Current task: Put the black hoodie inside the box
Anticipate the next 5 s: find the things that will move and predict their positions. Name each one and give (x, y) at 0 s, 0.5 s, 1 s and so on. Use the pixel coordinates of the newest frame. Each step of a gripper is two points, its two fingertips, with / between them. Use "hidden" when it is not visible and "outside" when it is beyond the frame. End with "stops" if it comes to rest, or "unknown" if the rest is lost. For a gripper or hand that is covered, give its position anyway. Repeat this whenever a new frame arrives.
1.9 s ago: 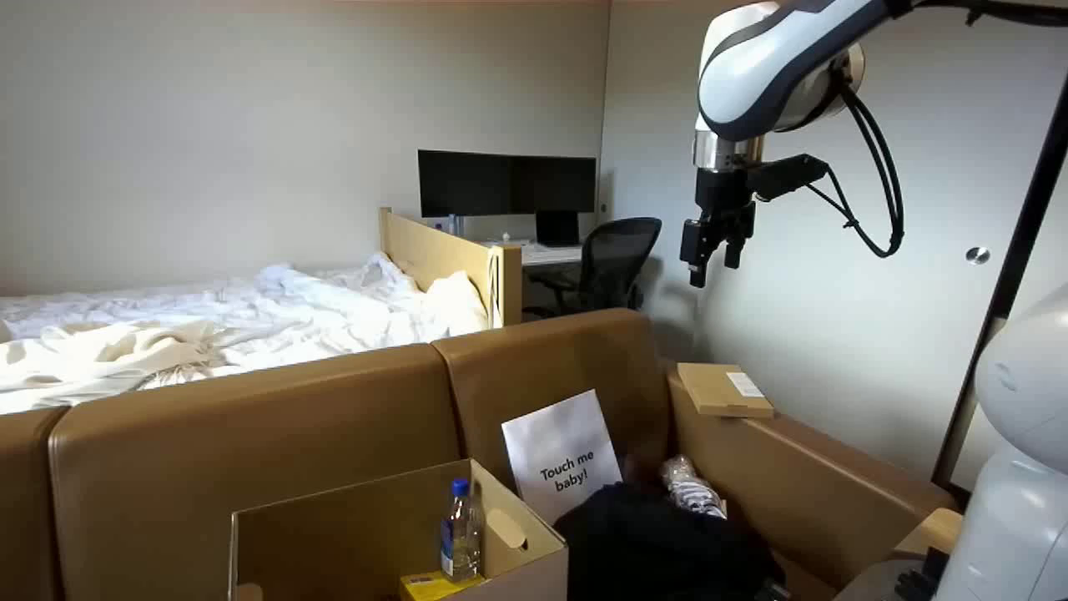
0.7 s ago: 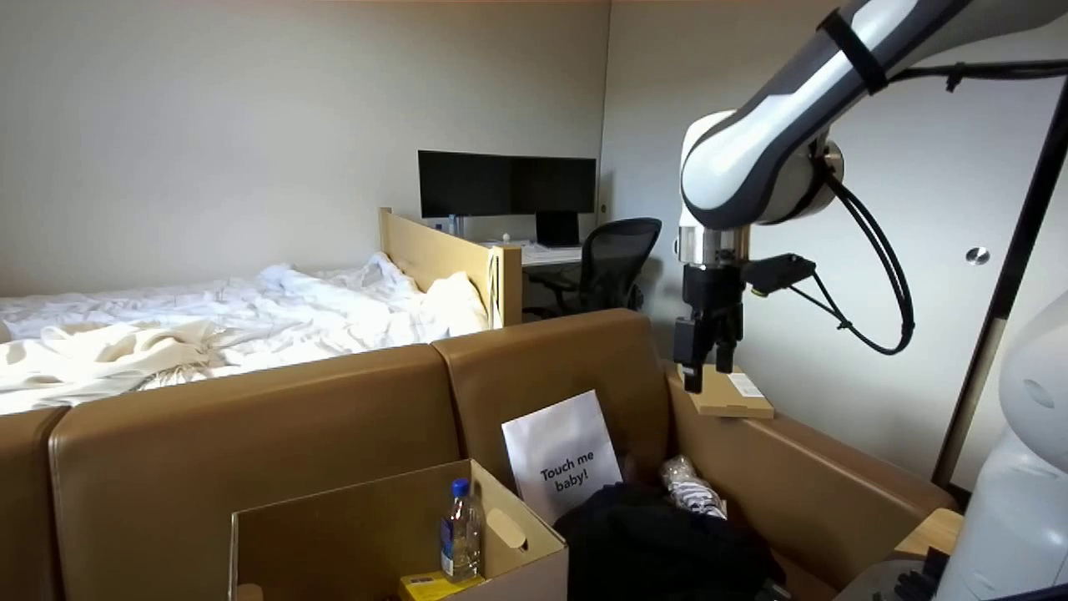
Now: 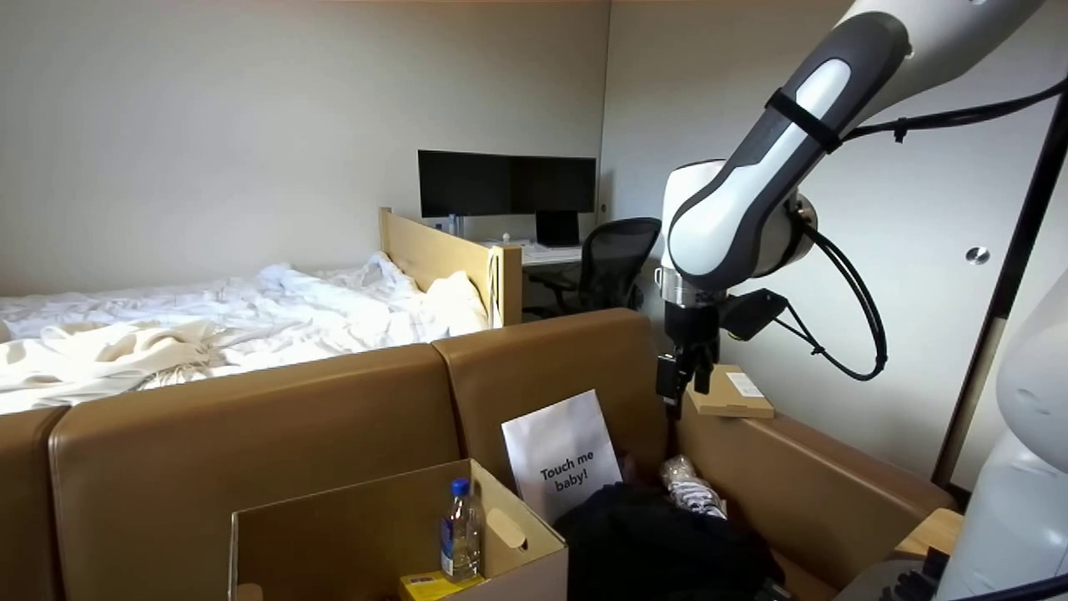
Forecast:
black hoodie: (661, 548) (661, 548) (661, 548) (661, 548) (661, 548) (661, 548) (661, 550) (661, 553) (655, 547) (633, 505) (594, 447)
gripper: (701, 394)/(675, 418) (679, 422)/(657, 450) (690, 487)/(673, 527) (685, 488)/(669, 528) (665, 510)/(641, 545) (651, 516)/(621, 546) (653, 540)/(634, 561) (658, 551)/(653, 560) (653, 521)/(650, 527) (623, 422)/(623, 426) (589, 321)/(589, 325)

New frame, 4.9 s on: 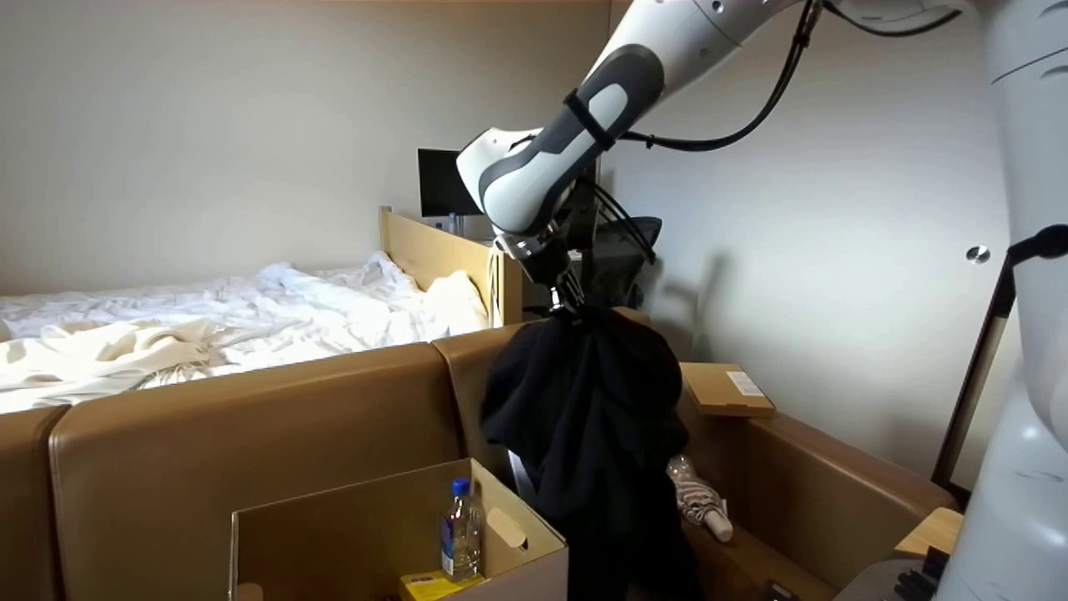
black hoodie: (594, 447) (592, 440) (562, 381) (525, 305) (483, 214) (469, 219) (465, 296) (412, 237) (377, 236) (352, 266) (341, 291)
gripper: (588, 328)/(587, 333) (585, 321)/(585, 325) (532, 239)/(531, 244) (504, 121)/(502, 127) outside outside (458, 83)/(456, 92) outside outside (377, 13)/(373, 23) (353, 8)/(349, 17)

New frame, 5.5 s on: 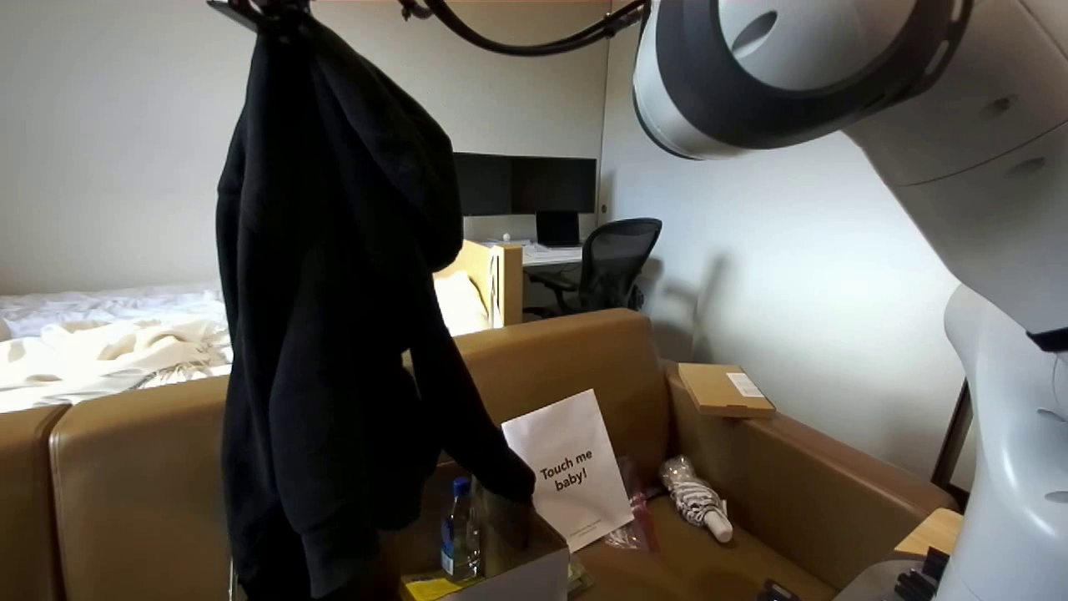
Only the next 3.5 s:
black hoodie: (337, 312) (380, 384) (423, 455) (435, 494) (426, 511) (417, 529) stops
gripper: (317, 54)/(311, 62) (378, 198)/(373, 205) (434, 303)/(430, 311) (409, 334)/(394, 356) (398, 315)/(366, 358) (399, 330)/(364, 370) (440, 272)/(406, 298) (539, 216)/(506, 235)

